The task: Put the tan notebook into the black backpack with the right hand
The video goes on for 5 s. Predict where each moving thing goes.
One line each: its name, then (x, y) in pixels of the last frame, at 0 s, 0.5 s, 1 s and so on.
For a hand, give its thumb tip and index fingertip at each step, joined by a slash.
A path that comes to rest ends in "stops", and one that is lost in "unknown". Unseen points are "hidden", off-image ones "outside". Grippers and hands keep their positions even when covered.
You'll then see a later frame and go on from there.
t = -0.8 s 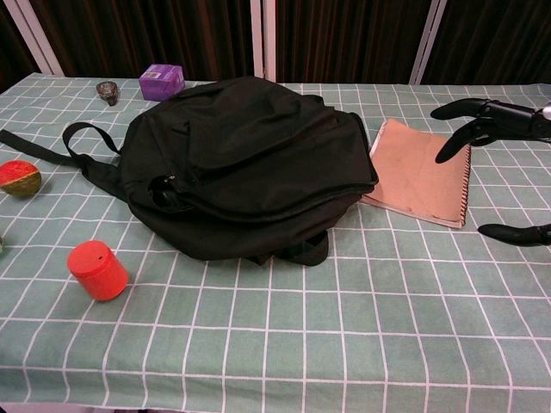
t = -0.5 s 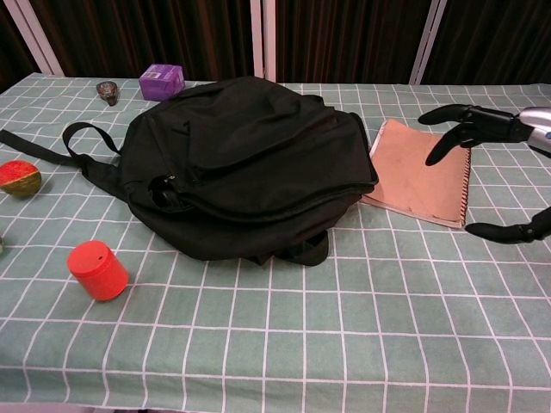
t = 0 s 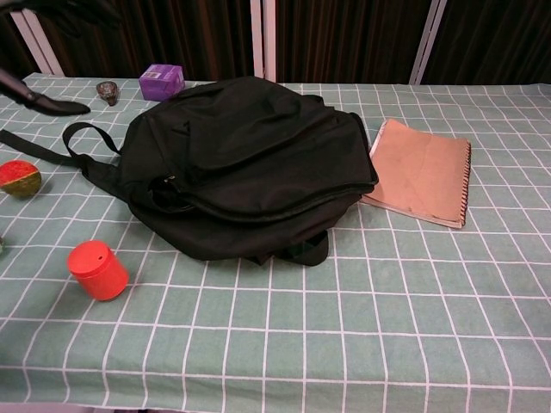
black backpack: (245, 169) (245, 169) (245, 169) (241, 176) (239, 160) (237, 153) (235, 153) (220, 145) (210, 139) (211, 144) (216, 154)
tan spiral notebook: (416, 173) (416, 173) (416, 173) (416, 173) (416, 173) (416, 173) (400, 167) (366, 155) (344, 141) (375, 132) (402, 113)
left robot hand: (90, 110)/(119, 22) (207, 219)/(253, 148) (244, 206)/(275, 155) (238, 145)/(249, 118) (208, 95)/(216, 83) (193, 83)/(200, 76) (193, 90)/(199, 82) (192, 89)/(198, 82) (190, 86)/(196, 79) (188, 80)/(195, 74) (190, 75)/(197, 69)
right robot hand: outside outside outside outside (549, 194)/(534, 132) (500, 205)/(473, 149) (440, 205)/(403, 165) (390, 190)/(359, 159) (362, 167)/(341, 152) (390, 130)/(370, 113) (421, 79)/(401, 61)

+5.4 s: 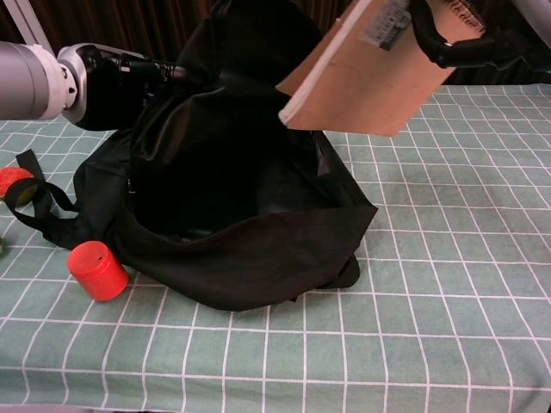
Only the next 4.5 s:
black backpack: (224, 173) (223, 161) (213, 150) (209, 149) (210, 152) (210, 153) (211, 151) (217, 161) (222, 194) (222, 194)
tan spiral notebook: (379, 60) (248, 112) (239, 185) (252, 195) (237, 189) (226, 185) (211, 183) (226, 178) hidden hidden
left robot hand: (207, 78)/(212, 71) (193, 46)/(200, 42) (182, 37)/(190, 34) (177, 33)/(186, 30) (175, 26)/(183, 25) (182, 25)/(189, 24) (184, 31)/(191, 28) (182, 56)/(188, 60) (174, 102)/(175, 120) (45, 99)/(70, 52)
right robot hand: (415, 0)/(396, 0) (268, 60)/(250, 45) (247, 162)/(223, 138) (278, 189)/(249, 170) (277, 184)/(240, 159) (288, 176)/(262, 157) (274, 181)/(249, 169) (331, 148)/(277, 99) outside outside

